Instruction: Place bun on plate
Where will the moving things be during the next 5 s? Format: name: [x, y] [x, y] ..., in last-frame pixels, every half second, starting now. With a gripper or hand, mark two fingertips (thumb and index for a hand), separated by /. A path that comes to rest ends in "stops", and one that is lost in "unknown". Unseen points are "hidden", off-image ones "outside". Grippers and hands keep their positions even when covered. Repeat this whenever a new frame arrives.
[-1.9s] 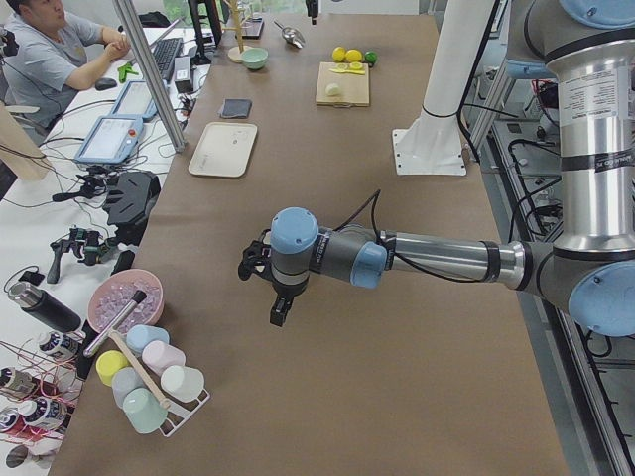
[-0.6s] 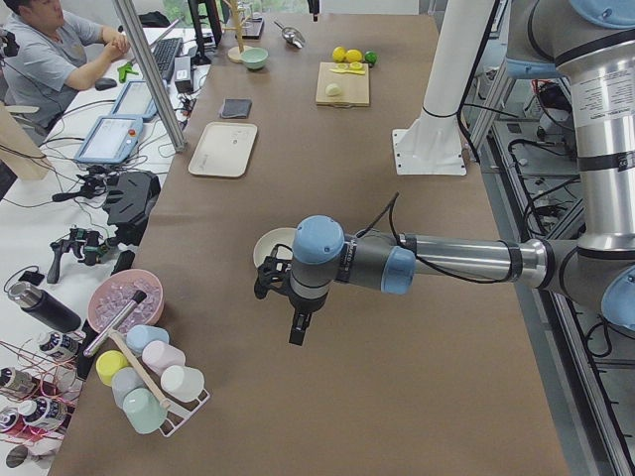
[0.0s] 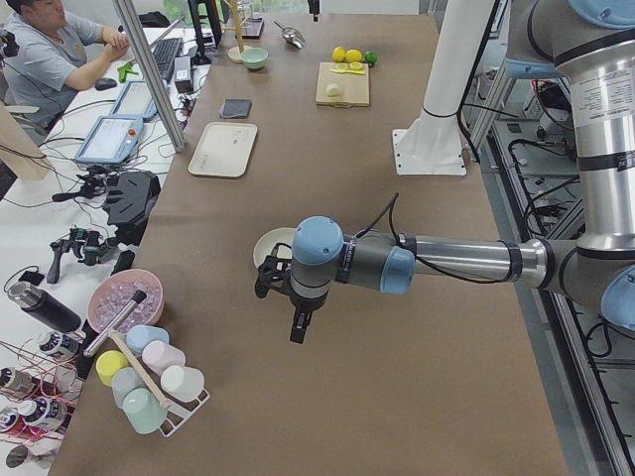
cream round plate: [285, 254] [285, 254] [285, 254] [285, 254] [285, 254] [285, 253] [285, 252] [287, 233] [292, 186] [298, 147] [305, 143]
left gripper: [296, 342]/[300, 335] [286, 327]/[289, 320] [276, 312]/[279, 305] [272, 301]/[274, 294] [274, 293]/[276, 287] [275, 290]/[277, 284] [276, 287]/[277, 282] [281, 265]/[282, 260] [293, 211]/[294, 207] [304, 168]/[305, 164] [313, 164]/[314, 160]
right gripper: [316, 22]/[316, 18] [316, 22]/[316, 18] [317, 23]/[317, 19] [318, 23]/[318, 19] [319, 24]/[319, 20] [320, 24]/[320, 20] [320, 25]/[320, 21] [318, 27]/[318, 23] [313, 34]/[313, 30] [310, 43]/[310, 39] [315, 61]/[315, 57]
hand on the right: [118, 42]/[123, 47] [97, 29]/[96, 29] [76, 16]/[69, 11] [65, 10]/[56, 3] [64, 10]/[55, 3] [65, 10]/[56, 4] [66, 11]/[57, 4] [67, 10]/[59, 4] [70, 9]/[62, 3] [72, 8]/[65, 2] [74, 8]/[67, 3]

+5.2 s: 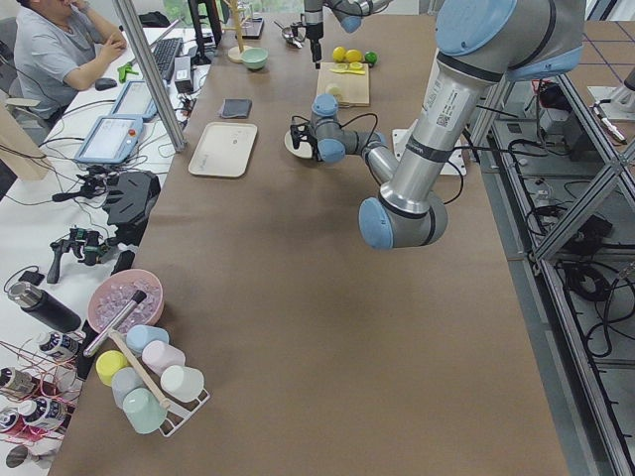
small pale bun: [332, 89] [332, 89] [332, 89] [327, 90] [322, 95] [313, 120] [311, 132] [312, 139] [313, 145] stops
left gripper: [317, 162]/[319, 158] [317, 164]/[319, 159] [317, 166]/[318, 161] [314, 168]/[315, 163] [310, 173]/[311, 168] [296, 198]/[297, 192] [292, 204]/[293, 198] [291, 204]/[293, 198] [285, 211]/[287, 205] [267, 235]/[269, 229] [257, 267]/[261, 262]
right gripper: [317, 69]/[317, 65] [326, 82]/[326, 77] [334, 93]/[333, 87] [328, 94]/[328, 88] [322, 99]/[322, 93] [313, 123]/[312, 118] [311, 134]/[310, 129] [311, 140]/[311, 135] [310, 133]/[310, 128] [306, 91]/[306, 87] [305, 58]/[304, 54]
hand on the left: [114, 37]/[121, 35] [115, 37]/[123, 35] [116, 37]/[125, 35] [118, 36]/[126, 33] [119, 35]/[126, 32] [121, 36]/[127, 33] [122, 37]/[128, 34] [122, 38]/[128, 35] [122, 43]/[129, 40] [118, 57]/[131, 54] [116, 62]/[131, 60]
hand on the right: [74, 8]/[68, 3] [97, 22]/[97, 22] [117, 35]/[124, 40] [118, 34]/[124, 39] [118, 34]/[124, 38] [119, 35]/[126, 39] [120, 37]/[127, 40] [121, 39]/[128, 42] [114, 35]/[119, 37] [89, 15]/[86, 14] [72, 3]/[65, 0]

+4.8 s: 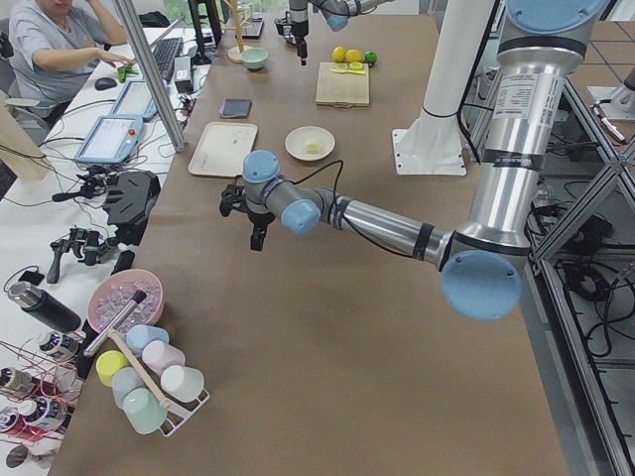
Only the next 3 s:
left gripper: [255, 250]/[258, 244] [262, 298]/[266, 292] [269, 345]/[273, 339] [271, 356]/[276, 350] stops
right gripper: [304, 65]/[303, 61] [308, 45]/[308, 41] [313, 24]/[313, 20] [314, 19]/[314, 15] stops
hand on the left: [116, 65]/[132, 62] [116, 57]/[129, 55] [115, 48]/[126, 47] [112, 40]/[121, 39] [109, 36]/[117, 35] [106, 37]/[115, 37] [103, 39]/[112, 39]
hand on the right: [72, 3]/[65, 0] outside outside outside [85, 3]/[81, 0] outside outside

